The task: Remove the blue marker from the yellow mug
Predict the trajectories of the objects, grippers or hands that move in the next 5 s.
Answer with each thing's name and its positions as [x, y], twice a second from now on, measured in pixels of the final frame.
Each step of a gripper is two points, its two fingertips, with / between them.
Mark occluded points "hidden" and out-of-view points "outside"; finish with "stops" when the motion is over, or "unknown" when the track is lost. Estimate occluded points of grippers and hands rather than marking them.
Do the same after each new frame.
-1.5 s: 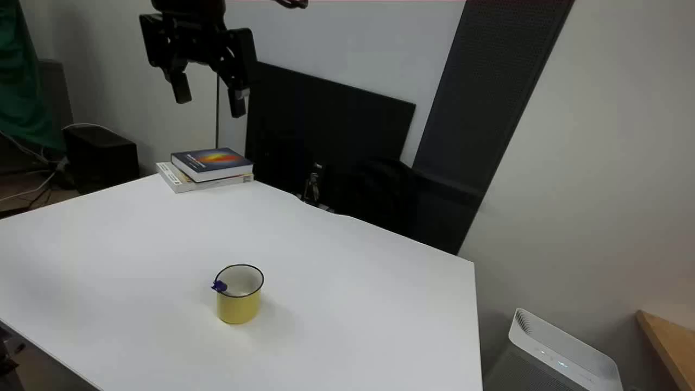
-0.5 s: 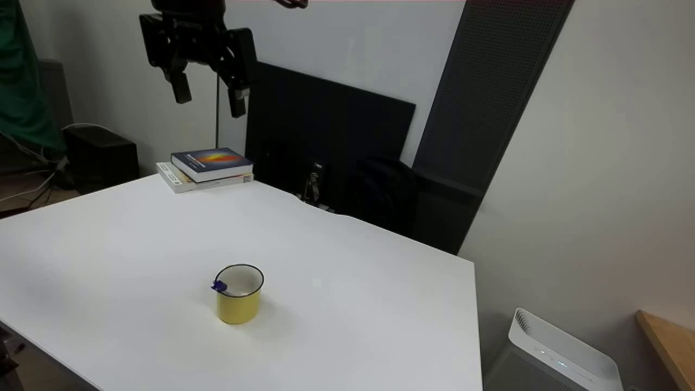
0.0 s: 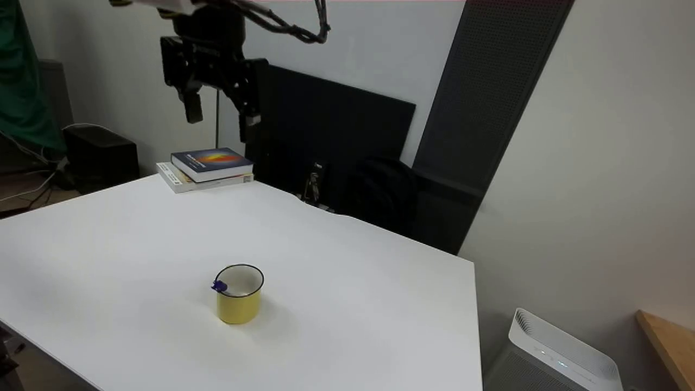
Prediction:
gripper: [247, 138]/[199, 121] [267, 192]/[227, 164] [265, 200]/[234, 166] [264, 210]/[239, 174] [256, 230]/[232, 193] [254, 234]/[230, 197] [254, 236]/[230, 199] [265, 250]/[244, 212] [267, 262]/[247, 225] [258, 276]/[239, 239] [251, 286]/[233, 248]

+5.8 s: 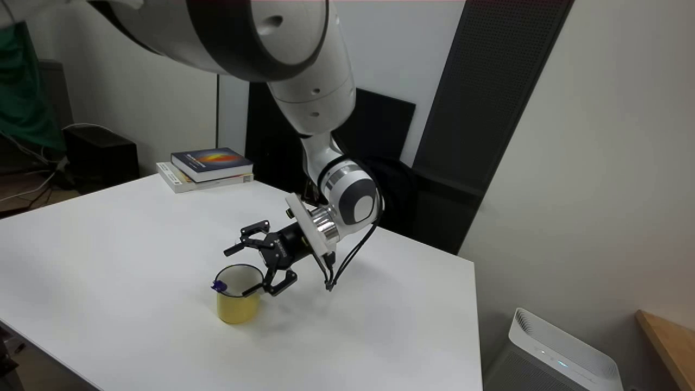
blue-capped white marker: [231, 293] [231, 293] [231, 293] [231, 293] [230, 289] [230, 286] [232, 273] [237, 254] [250, 236] [282, 240] [328, 278]
gripper: [243, 295]/[226, 257] [237, 294]/[221, 256] [230, 296]/[214, 258] [222, 295]/[209, 262] [213, 287]/[208, 274] [214, 285]/[211, 277] [224, 272]/[220, 264] [237, 247]/[233, 240] [246, 229]/[242, 221] [275, 228]/[270, 222] [320, 280]/[314, 275]

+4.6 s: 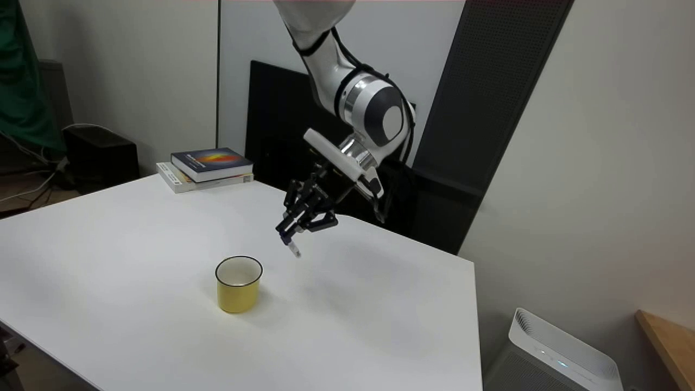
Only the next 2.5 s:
blue-capped white marker: [291, 244] [335, 286] [349, 316] [351, 321] stops
gripper: [284, 238]/[279, 232] [327, 287]/[321, 282] [334, 326]/[330, 321] [335, 334]/[320, 316] [316, 306]/[294, 279] [305, 294]/[283, 266]

